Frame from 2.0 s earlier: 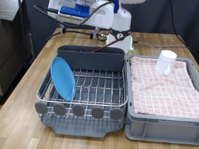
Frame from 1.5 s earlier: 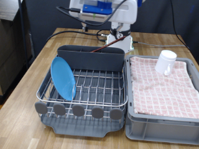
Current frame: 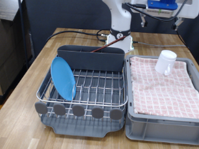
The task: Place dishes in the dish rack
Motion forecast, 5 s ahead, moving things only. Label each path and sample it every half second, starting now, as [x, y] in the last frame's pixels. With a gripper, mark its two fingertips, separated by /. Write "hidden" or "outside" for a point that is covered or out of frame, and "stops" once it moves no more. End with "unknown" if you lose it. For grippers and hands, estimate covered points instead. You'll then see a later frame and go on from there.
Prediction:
gripper: [146, 27]/[171, 29] [152, 26]/[176, 29] [163, 27]/[186, 31] [161, 42]/[182, 45] [160, 45]/[181, 49] [162, 48]/[183, 51] [162, 53]/[183, 56] [162, 58]/[182, 61] [161, 62]/[180, 66] [161, 66]/[180, 69] [159, 69]/[178, 72]

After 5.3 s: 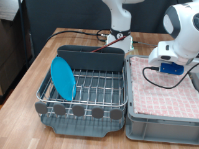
white mug: [166, 62] [166, 62] [166, 61] [167, 55] [169, 54] [167, 56] [163, 63] [158, 68] [153, 72] [144, 77] [135, 85]
gripper: [162, 70]/[175, 72] [167, 71]/[169, 71] [168, 70]/[170, 70] [169, 64]/[171, 64] [170, 59]/[172, 59] [169, 61]/[171, 61] [164, 66]/[166, 67] [158, 76]/[160, 76] [154, 76]/[157, 77] [145, 80]/[148, 81] [138, 87]/[141, 88]

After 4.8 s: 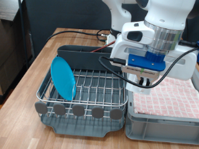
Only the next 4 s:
white mug: [139, 82] [130, 89] [122, 97] [122, 105] [121, 109] [118, 116] [116, 122] stops
gripper: [141, 85]/[144, 85] [132, 91]/[134, 92] [123, 100]/[125, 101] [122, 109]/[124, 109] [122, 113]/[125, 113] [120, 115]/[123, 115] [117, 111]/[137, 113] [119, 101]/[150, 104] [122, 93]/[155, 96]

